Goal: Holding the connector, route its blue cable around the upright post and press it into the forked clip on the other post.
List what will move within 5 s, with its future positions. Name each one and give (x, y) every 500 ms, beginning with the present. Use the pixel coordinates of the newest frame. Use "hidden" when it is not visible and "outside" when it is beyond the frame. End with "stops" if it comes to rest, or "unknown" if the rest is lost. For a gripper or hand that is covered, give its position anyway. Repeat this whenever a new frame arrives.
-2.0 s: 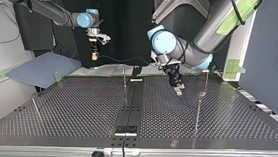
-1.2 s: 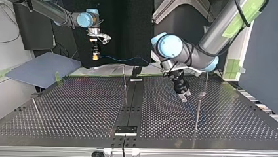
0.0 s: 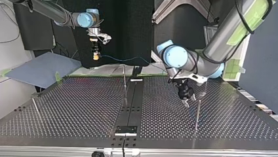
robot's left gripper: (190, 103) (194, 102) (191, 99) (185, 92) (184, 89) (180, 85) (177, 82) (173, 81) (174, 78) (171, 72) (167, 66)

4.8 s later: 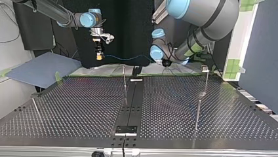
robot's left gripper: (169, 68) (164, 67) (160, 69) (161, 68) (158, 66) (158, 65) (152, 63) (147, 65) (144, 65) (142, 65) (144, 67)
robot's right gripper: (100, 57) (101, 57) (102, 57) (102, 57) (102, 57) (102, 57) (101, 57) (101, 57) (103, 59) (104, 59) (108, 59)

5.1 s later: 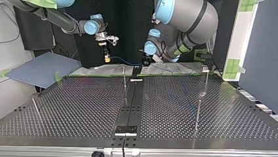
robot's right gripper: (108, 59) (111, 59) (113, 60) (115, 59) (114, 60) (115, 60) (115, 60) (115, 60) (115, 60) (113, 60) (110, 62)

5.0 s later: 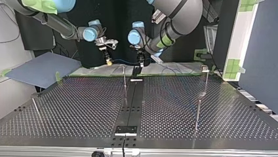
robot's right gripper: (110, 62) (107, 63) (105, 65) (103, 65) (103, 64) (101, 63) (98, 65) (99, 65) (99, 66) (97, 66) (96, 66)

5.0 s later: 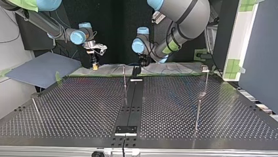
robot's left gripper: (143, 69) (143, 69) (143, 69) (143, 73) (142, 72) (140, 69) (140, 62) (140, 63) (140, 69) stops
robot's right gripper: (96, 66) (96, 65) (95, 65) (91, 68) (90, 68) (91, 68) (93, 66) (93, 68) stops

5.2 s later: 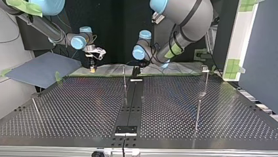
robot's left gripper: (142, 68) (144, 67) (146, 63) (146, 55) (143, 52) (141, 52) (140, 52) (138, 53) (136, 53) (133, 58) (133, 58)
robot's right gripper: (94, 69) (96, 63) (100, 61) (100, 63) (105, 62) (105, 63) stops

